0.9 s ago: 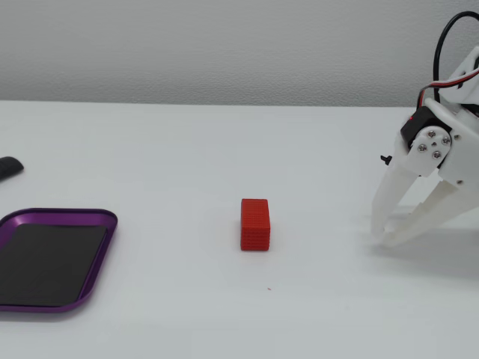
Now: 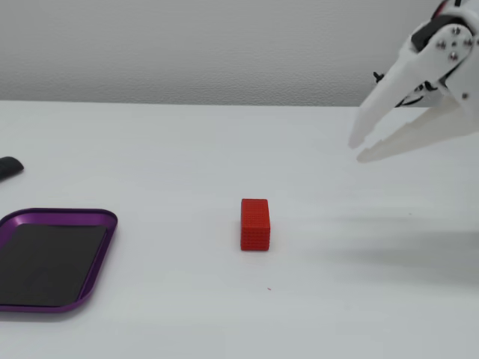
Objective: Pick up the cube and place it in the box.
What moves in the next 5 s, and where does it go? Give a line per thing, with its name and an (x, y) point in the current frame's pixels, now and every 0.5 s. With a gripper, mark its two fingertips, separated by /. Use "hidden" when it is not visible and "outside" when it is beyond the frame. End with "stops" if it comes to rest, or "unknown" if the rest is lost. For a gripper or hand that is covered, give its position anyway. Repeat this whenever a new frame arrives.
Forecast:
red cube: (255, 224) (255, 224) (255, 224) (264, 225) (273, 226) (221, 214) (129, 195) (81, 205) (62, 234) (41, 255) (19, 272)
white robot gripper: (352, 145)/(359, 159) (281, 177)/(323, 187) (216, 215)/(302, 226) (232, 219)/(298, 229) (247, 222)/(295, 231) (196, 210)/(241, 223) (101, 188)/(153, 206) (53, 197)/(106, 217) (36, 227)/(86, 245) (28, 204)/(93, 227) (25, 144)/(117, 177)

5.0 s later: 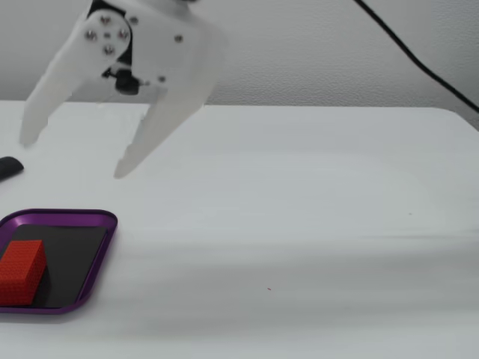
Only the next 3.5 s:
white robot gripper: (25, 144)/(117, 177) (146, 82)/(229, 122) (241, 77)/(312, 121) (296, 159)/(352, 201) (329, 199)/(370, 233) (347, 212)/(372, 234) (365, 224)/(375, 235) (365, 224)/(375, 235)

